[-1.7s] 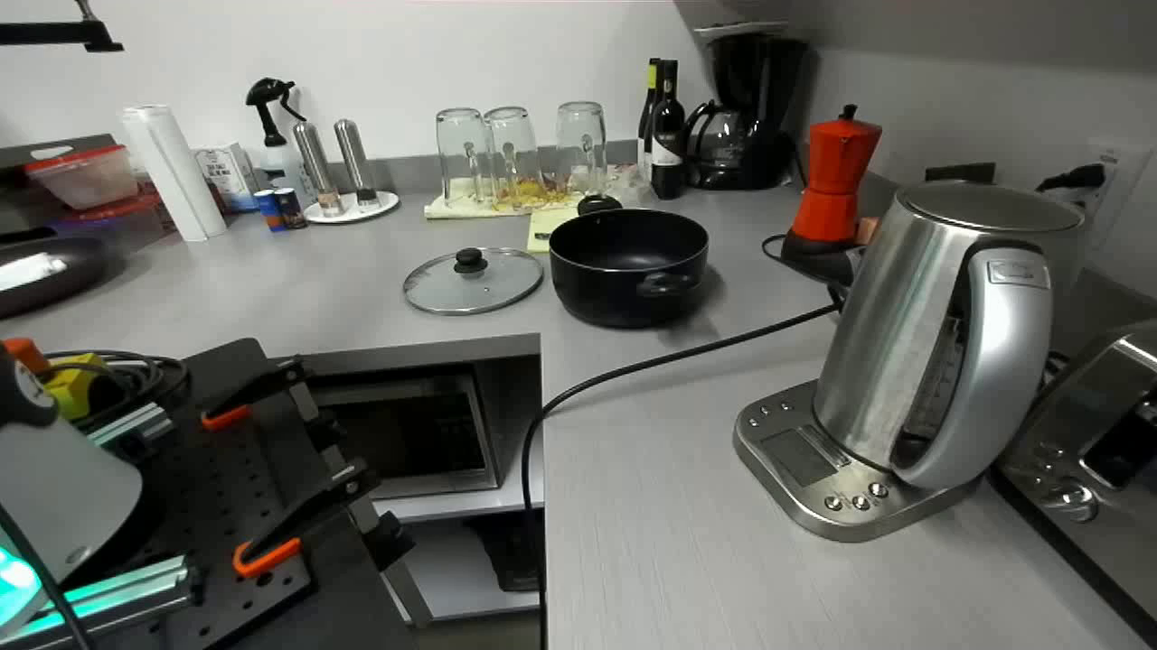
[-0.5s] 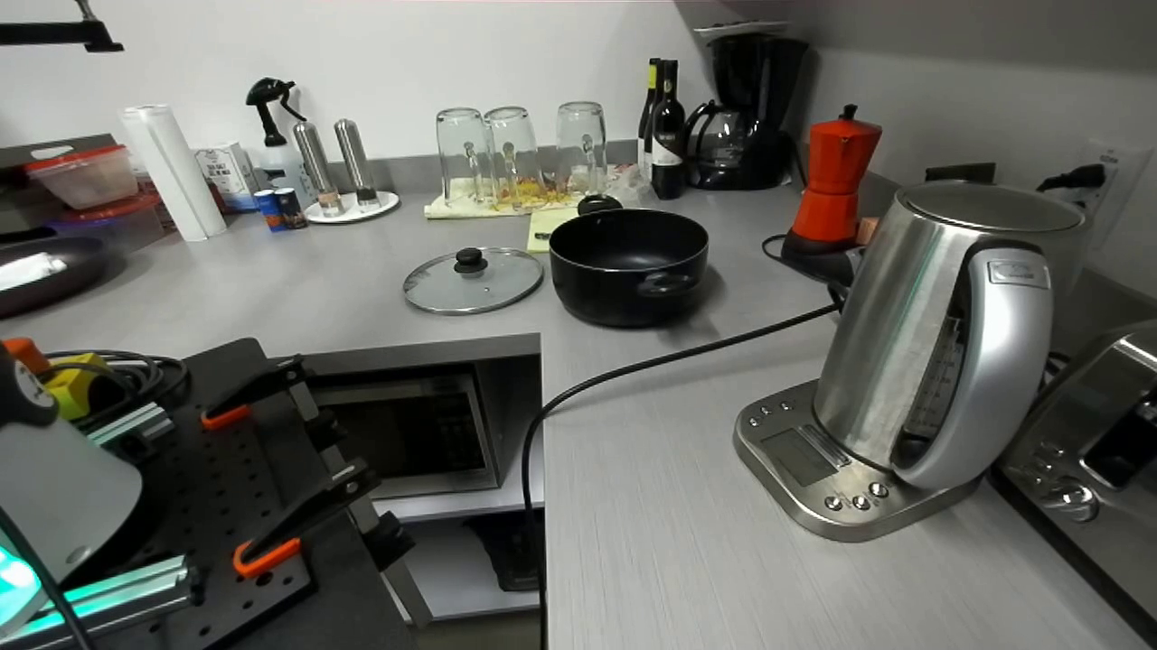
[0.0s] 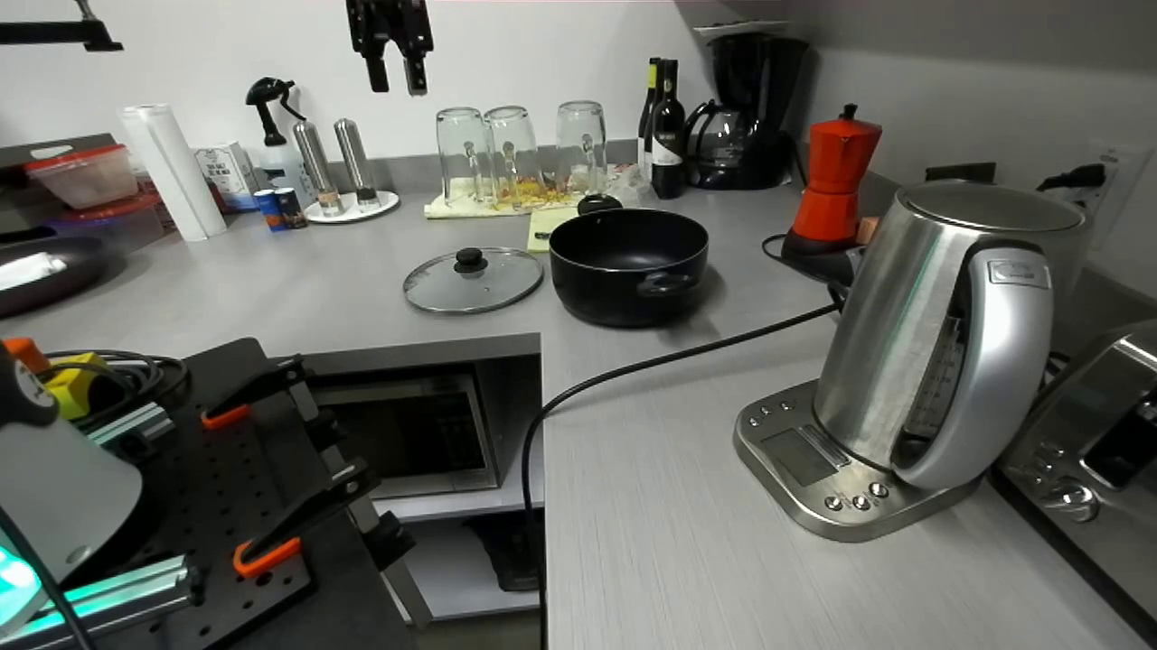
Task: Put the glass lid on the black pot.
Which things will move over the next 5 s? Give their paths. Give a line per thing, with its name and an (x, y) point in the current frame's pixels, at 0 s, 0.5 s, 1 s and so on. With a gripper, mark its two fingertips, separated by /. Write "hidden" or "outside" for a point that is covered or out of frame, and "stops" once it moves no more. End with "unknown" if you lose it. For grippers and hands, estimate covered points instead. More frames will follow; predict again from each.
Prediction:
gripper: (419, 95)/(384, 93) (453, 163)/(414, 163) (460, 205)/(419, 204) (479, 232)/(438, 229) (488, 250)/(444, 246) (479, 255)/(431, 251) (482, 245)/(432, 242) (485, 244)/(435, 242) (484, 254)/(433, 252) (484, 261)/(435, 260) (479, 261)/(450, 260)

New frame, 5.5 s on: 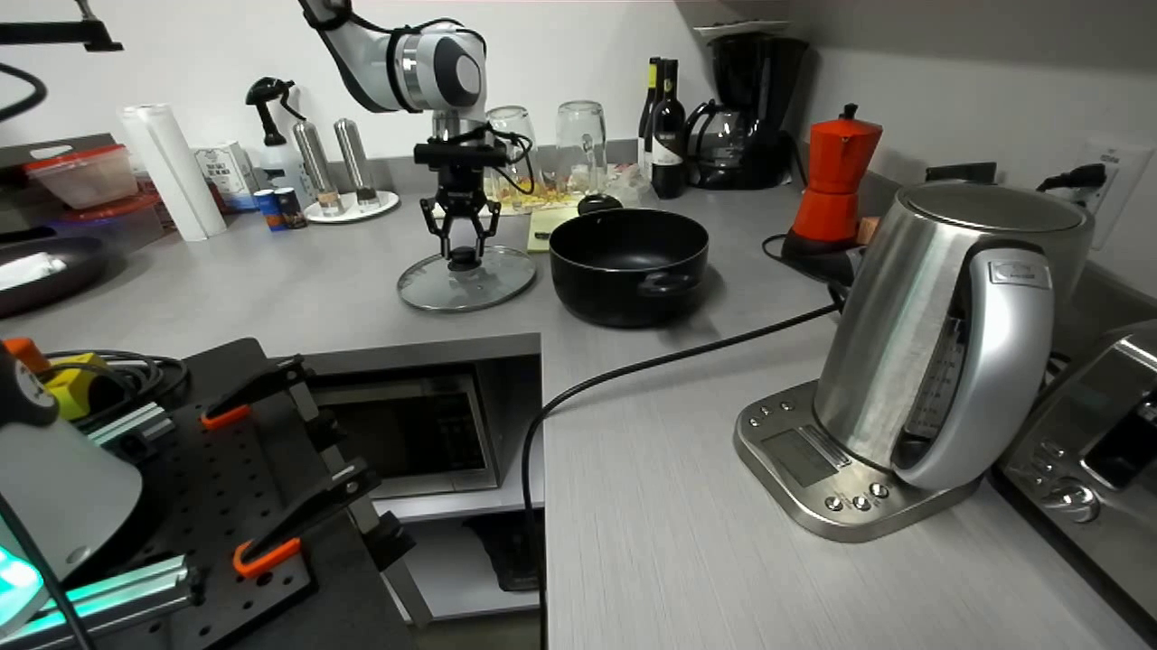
glass lid with black knob: (466, 278) (454, 258) (463, 225) (494, 188) (537, 165) (576, 160) (603, 166) (613, 184) (624, 203) (631, 216) (633, 221)
gripper: (478, 260)/(452, 260) (464, 244)/(438, 246) (464, 205)/(438, 208) (495, 163)/(470, 168) (536, 140)/(511, 144) (579, 135)/(554, 134) (602, 143)/(579, 139) (618, 166)/(596, 159) (627, 189)/(606, 182) (634, 201)/(613, 193) (638, 206)/(618, 198)

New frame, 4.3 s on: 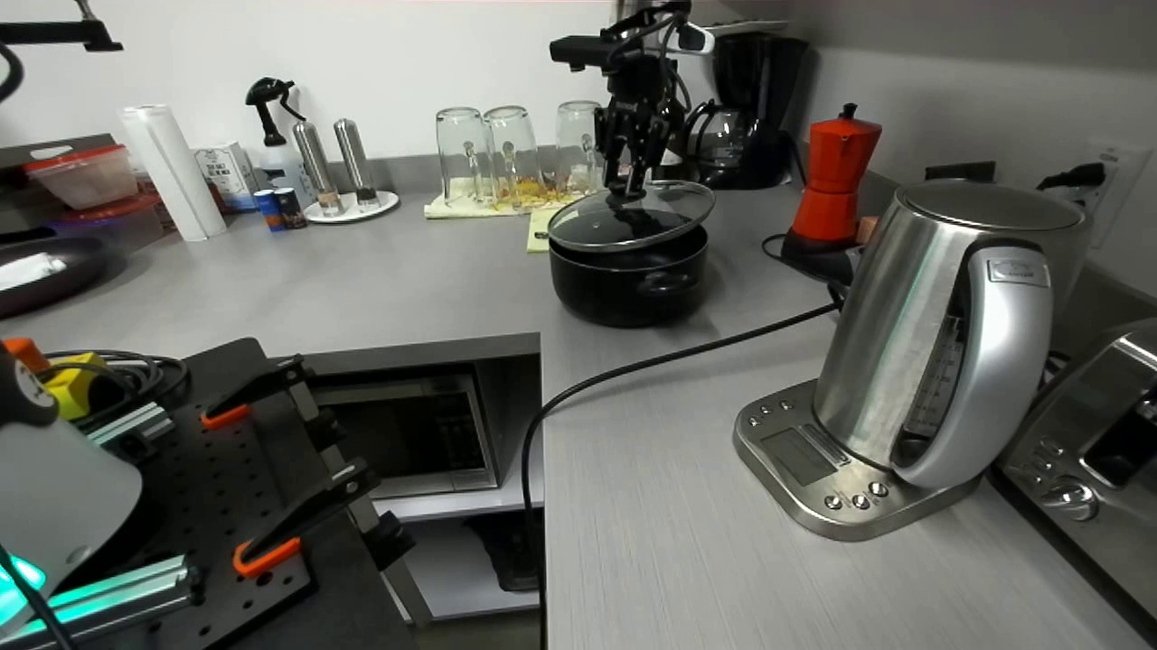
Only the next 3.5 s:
glass lid with black knob: (631, 215) (632, 219) (633, 224) (634, 228) (630, 231) (620, 235) (613, 233) (610, 233)
gripper: (632, 197)/(612, 190) (637, 205)/(617, 197) (639, 208)/(619, 200) (638, 211)/(618, 203) (634, 215)/(615, 206) (624, 219)/(606, 209) (615, 216)/(597, 206) (614, 218)/(596, 208)

